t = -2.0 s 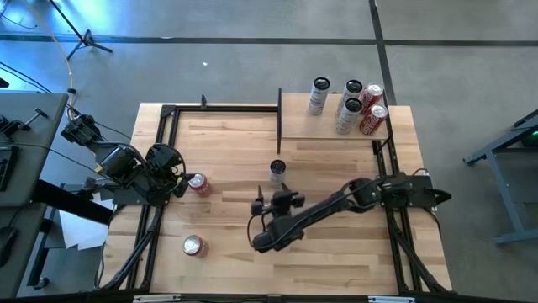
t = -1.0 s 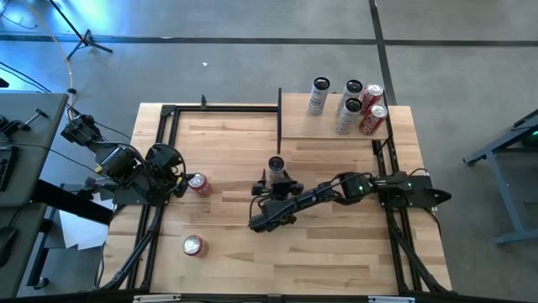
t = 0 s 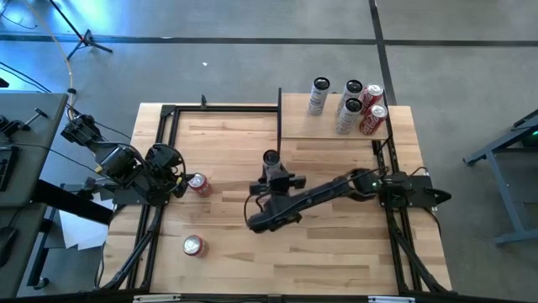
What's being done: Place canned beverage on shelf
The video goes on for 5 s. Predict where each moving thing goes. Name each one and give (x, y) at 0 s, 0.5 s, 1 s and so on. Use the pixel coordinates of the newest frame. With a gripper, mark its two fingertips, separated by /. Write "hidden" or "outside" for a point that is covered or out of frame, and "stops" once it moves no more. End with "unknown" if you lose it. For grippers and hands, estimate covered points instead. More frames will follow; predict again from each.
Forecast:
tall silver can with black lid: (272, 167) (291, 140) (305, 133) (313, 133) (317, 127) (323, 119) stops
robot's right gripper: (266, 164)/(279, 163) (284, 138)/(299, 137) (300, 131)/(314, 131) (308, 128)/(322, 128) (311, 123)/(325, 123) (318, 114)/(332, 116) (319, 111)/(333, 114) (318, 113)/(332, 116) stops

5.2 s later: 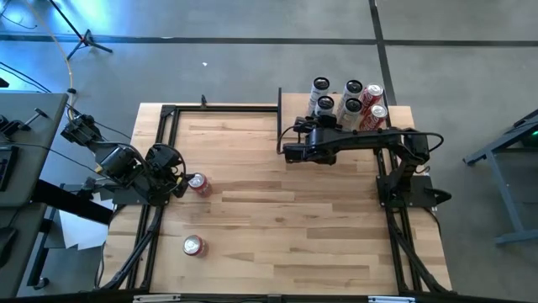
robot's left gripper: (183, 162)/(194, 174) (183, 162)/(194, 174) (183, 162)/(194, 174) (183, 162)/(194, 174) (183, 162)/(194, 174) (183, 162)/(194, 174) (183, 162)/(194, 174) (183, 161)/(194, 174) (190, 152)/(202, 161) (200, 155)/(212, 164) (208, 172)/(220, 183)
robot's right gripper: (315, 113)/(329, 117) (314, 115)/(332, 120) (312, 114)/(335, 120) (314, 138)/(337, 141) (320, 206)/(342, 198) (346, 286)/(358, 266) (360, 296)/(369, 275) stops

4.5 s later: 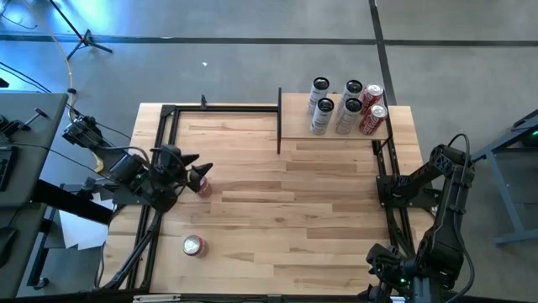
robot's left gripper: (200, 155)/(212, 164) (208, 172)/(220, 183) (202, 190)/(215, 196) (198, 192)/(212, 195) (193, 190)/(212, 195) (192, 189)/(210, 194) (184, 180)/(204, 185) (186, 174)/(206, 180) (186, 174)/(206, 181) (187, 177)/(206, 183) (196, 178)/(208, 183)

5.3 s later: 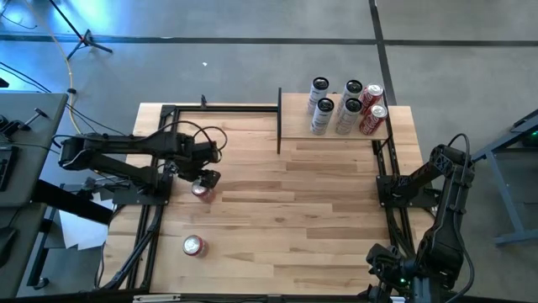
red soda can: (203, 192) (212, 199) (221, 204) (231, 206) (241, 208) (252, 210) (255, 209) (254, 208) (254, 208) (249, 208) (234, 209)
robot's left gripper: (198, 182)/(208, 185) (198, 177)/(206, 182) (203, 176)/(210, 181) (218, 182)/(225, 189) (231, 189)/(243, 201) (245, 199)/(258, 210) (247, 203)/(260, 215) (241, 210)/(254, 221) (244, 207)/(256, 219) (242, 209)/(251, 217) (232, 204)/(241, 213)

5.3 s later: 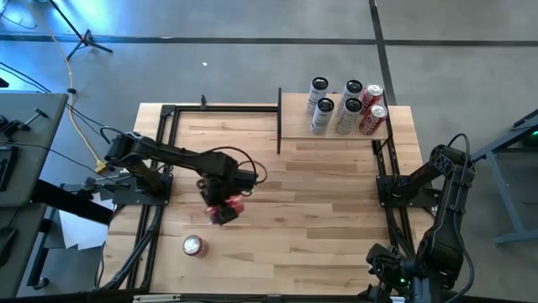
red soda can: (225, 210) (204, 215) (193, 217) (188, 218) stops
robot's left gripper: (212, 210)/(219, 220) (189, 213)/(197, 223) (180, 219)/(190, 227) (174, 219)/(186, 226) (175, 216)/(189, 224) (177, 216)/(191, 224) (178, 215)/(191, 224) (179, 213)/(193, 224) (185, 209)/(198, 221) (195, 195)/(210, 207) (180, 207)/(198, 216)

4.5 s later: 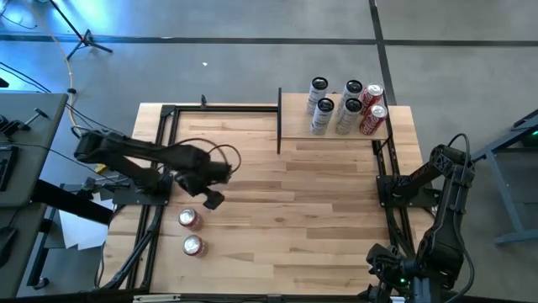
red soda can: (190, 220) (190, 220) (190, 220) (191, 221) (199, 214) (206, 202) (200, 193) stops
robot's left gripper: (195, 195)/(210, 207) (180, 207)/(198, 216) (182, 213)/(200, 221) (183, 216)/(195, 222) (194, 206)/(200, 217) (206, 188)/(204, 201) (199, 180)/(196, 193) (195, 178)/(193, 192) (195, 180)/(195, 196) (195, 184)/(199, 198) (196, 182)/(203, 198)

